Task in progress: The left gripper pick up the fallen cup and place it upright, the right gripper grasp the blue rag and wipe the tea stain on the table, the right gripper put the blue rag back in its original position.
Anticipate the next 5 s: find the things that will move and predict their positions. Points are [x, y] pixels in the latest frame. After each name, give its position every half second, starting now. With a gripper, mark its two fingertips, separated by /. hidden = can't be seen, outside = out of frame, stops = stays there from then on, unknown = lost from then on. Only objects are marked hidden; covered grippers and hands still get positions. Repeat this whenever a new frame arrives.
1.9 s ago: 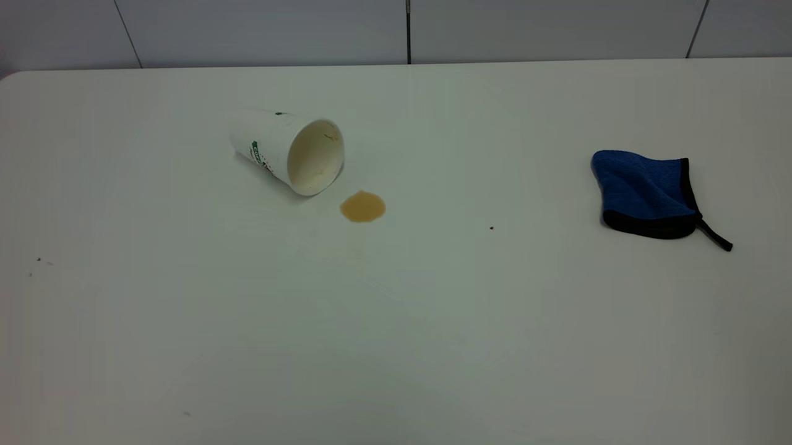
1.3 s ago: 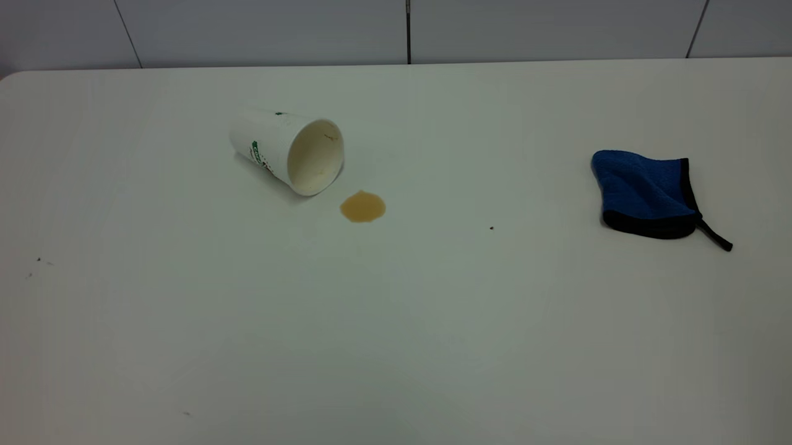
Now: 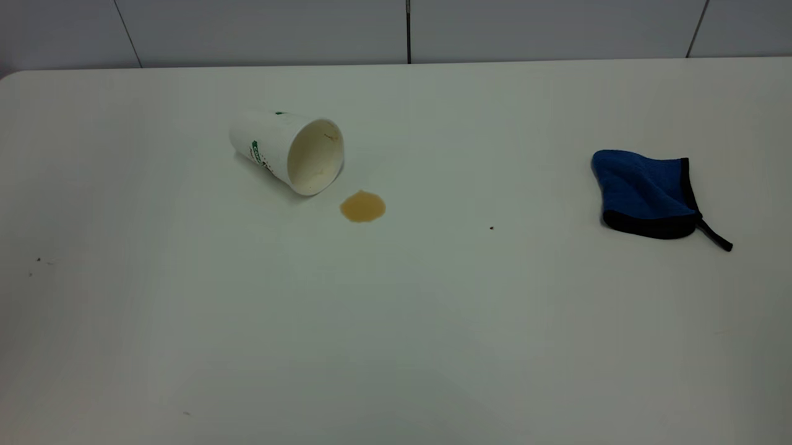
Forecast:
white paper cup: [288, 151] [288, 151] [288, 151] [287, 149] [284, 144] [280, 139] [245, 112] [244, 149] [245, 159] stops
robot's left gripper: outside [242, 74]/[298, 95] [275, 54]/[320, 89] [279, 111]/[317, 146] [276, 120]/[305, 150] [255, 109]/[256, 111] [210, 104]/[211, 104] [208, 139]/[209, 139] [208, 149]/[222, 149] [180, 54]/[220, 54] outside

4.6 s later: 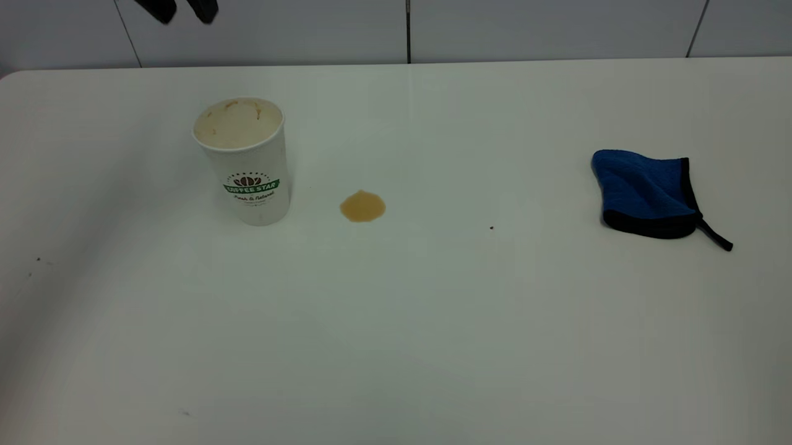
robot's left gripper: [171, 14]/[213, 14] outside outside outside outside outside outside outside outside stops

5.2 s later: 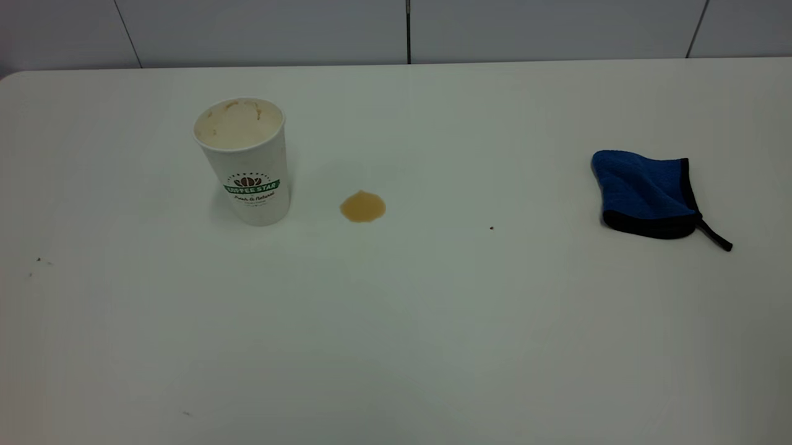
blue rag with black trim: [648, 195] [648, 195] [648, 195] [648, 195] [616, 195] [582, 195] [430, 183] [368, 218] [370, 211] [375, 201] [376, 199]
robot's right gripper: outside outside [709, 106]/[768, 97] [640, 175]/[684, 163] [632, 199]/[673, 188] [592, 198]/[595, 197] [425, 174]/[428, 172] [365, 215]/[368, 213] [405, 247]/[408, 245] [397, 181]/[400, 179] [375, 203]/[378, 201]

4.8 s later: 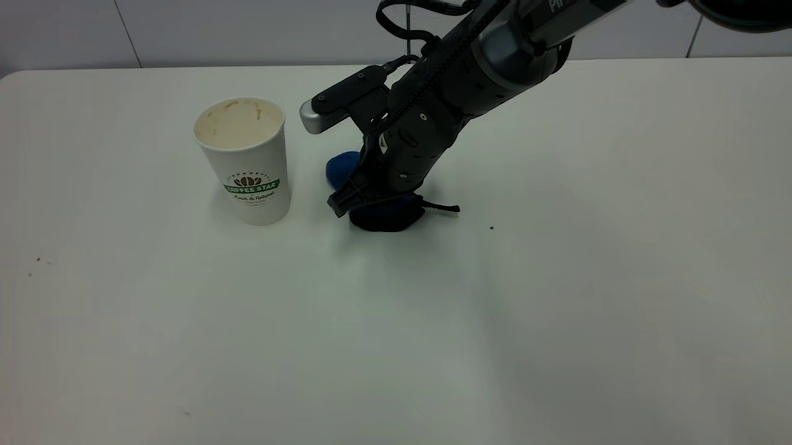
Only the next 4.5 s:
blue rag with black trim: [377, 194] [377, 233] [377, 287] [545, 214] [634, 180] [646, 177] stops
robot's right gripper: [374, 193]/[377, 191] [382, 224]/[385, 222] [377, 279]/[380, 276] [548, 203]/[551, 201] [639, 175]/[645, 173] [621, 139]/[667, 132] outside outside outside outside

